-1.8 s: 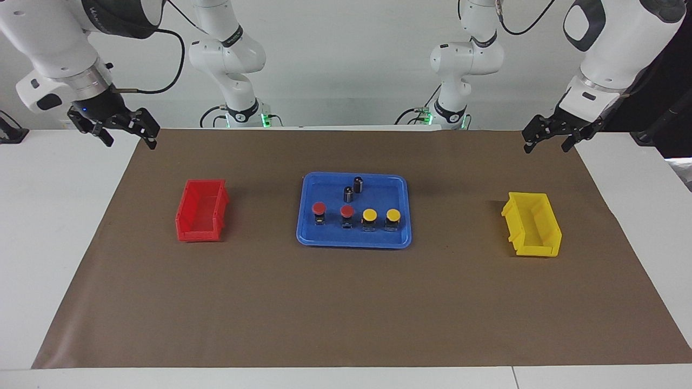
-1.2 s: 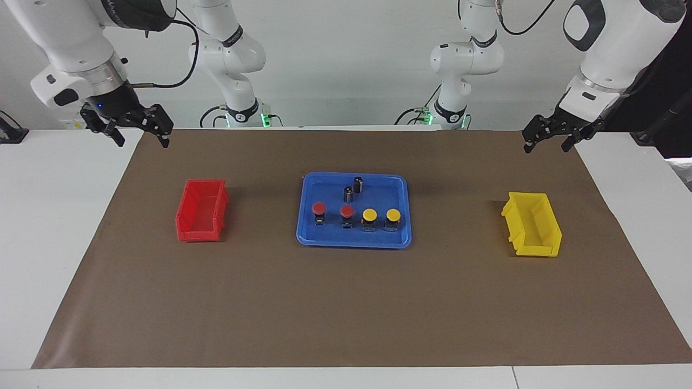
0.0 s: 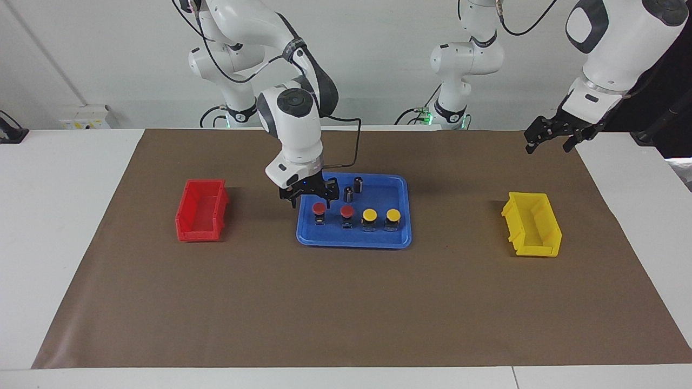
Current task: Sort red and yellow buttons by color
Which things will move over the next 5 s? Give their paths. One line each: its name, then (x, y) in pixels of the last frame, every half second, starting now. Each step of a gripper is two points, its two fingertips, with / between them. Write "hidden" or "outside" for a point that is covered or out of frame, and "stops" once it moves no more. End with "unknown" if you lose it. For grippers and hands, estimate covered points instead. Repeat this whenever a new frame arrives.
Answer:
red push button: (319, 213) (319, 213) (319, 213) (318, 215) (224, 186) (185, 180) (192, 187) (200, 191) (203, 192) stops
yellow push button: (393, 219) (393, 219) (393, 219) (393, 219) (393, 219) (393, 219) (393, 219) (393, 219) (393, 219) (403, 211) (455, 200)
robot's left gripper: (531, 151)/(566, 149) (531, 152)/(565, 150) (531, 152)/(565, 150) (532, 152)/(566, 149) (497, 168)/(530, 165) (411, 196)/(442, 193) (387, 210)/(415, 208) (384, 215)/(409, 213) (387, 217)/(404, 216) (392, 208)/(405, 207) (451, 196)/(466, 193)
robot's right gripper: (296, 206)/(327, 207) (307, 211)/(333, 211) (309, 212)/(328, 212) (313, 215)/(325, 215) (216, 185)/(230, 184) (171, 176)/(184, 175) (187, 188)/(199, 187) (197, 192)/(209, 191) (199, 194)/(211, 192) (199, 195)/(213, 194) (187, 194)/(207, 192)

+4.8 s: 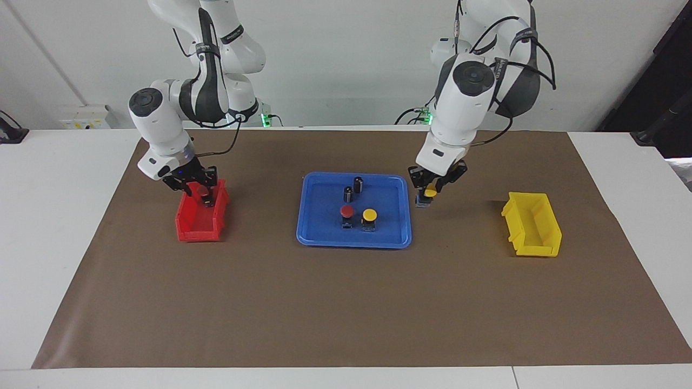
red push button: (347, 216) (347, 216) (347, 216) (347, 216) (347, 216) (347, 216) (347, 216) (347, 216) (347, 217) (327, 214) (258, 204)
yellow push button: (426, 197) (506, 207) (538, 214) (532, 216) (529, 214) stops
robot's left gripper: (424, 193)/(438, 191) (515, 202)/(529, 200) (540, 211)/(553, 208) (533, 213)/(545, 210) (526, 214)/(537, 211) (530, 213)/(554, 209) (542, 188)/(573, 184) (522, 150)/(558, 149) (511, 155)/(546, 155) (505, 158)/(540, 158) (456, 179)/(488, 176)
robot's right gripper: (191, 195)/(211, 193) (194, 187)/(220, 184) (288, 191)/(323, 190) (331, 210)/(363, 211) (333, 218)/(358, 219) (331, 218)/(356, 218) (334, 213)/(358, 213) (334, 213)/(356, 213) (336, 215)/(355, 215) (335, 219)/(348, 219) (242, 196)/(258, 195)

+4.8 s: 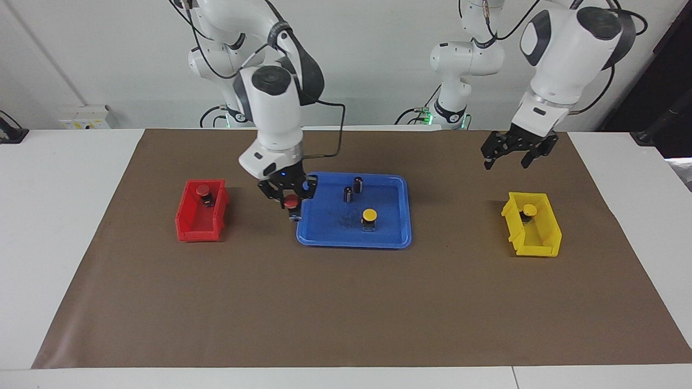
red push button: (293, 207) (189, 198) (194, 202) (198, 205) (200, 210) stops
yellow push button: (369, 219) (369, 219) (369, 219) (369, 219) (369, 219) (376, 218) (488, 216) (551, 226) (543, 233) stops
robot's left gripper: (489, 167)/(523, 166) (392, 200)/(422, 197) (359, 206)/(388, 203) (353, 214)/(380, 211) (362, 218)/(375, 216) (368, 216)/(381, 213) (479, 212)/(494, 209) (556, 219)/(570, 218) (539, 228)/(553, 228) (539, 232)/(553, 232) (537, 234)/(551, 235)
robot's right gripper: (284, 207)/(298, 207) (177, 196)/(193, 196) (185, 202)/(199, 201) (190, 206)/(204, 205) (193, 209)/(206, 208) (195, 211)/(208, 210) (188, 210)/(208, 209) (193, 203)/(219, 200) (288, 201)/(316, 201) (333, 215)/(360, 217) (304, 219)/(337, 224)

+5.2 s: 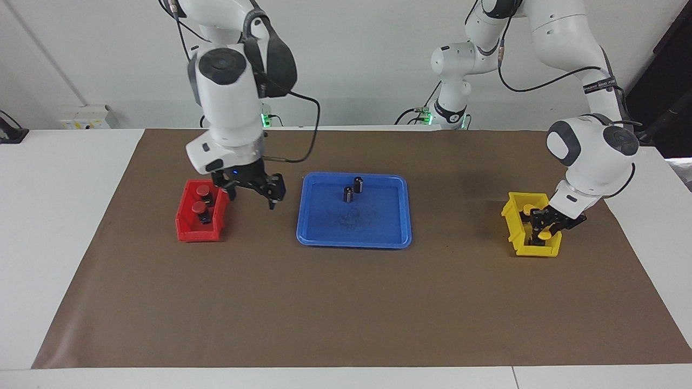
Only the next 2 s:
robot's left gripper: (537, 235)/(550, 235) (536, 235)/(550, 235) (539, 227)/(562, 228) (544, 204)/(579, 206) (543, 154)/(580, 158)
robot's right gripper: (245, 203)/(281, 211) (146, 154)/(185, 158) (112, 133)/(151, 135) (108, 132)/(146, 135) (117, 134)/(156, 136)

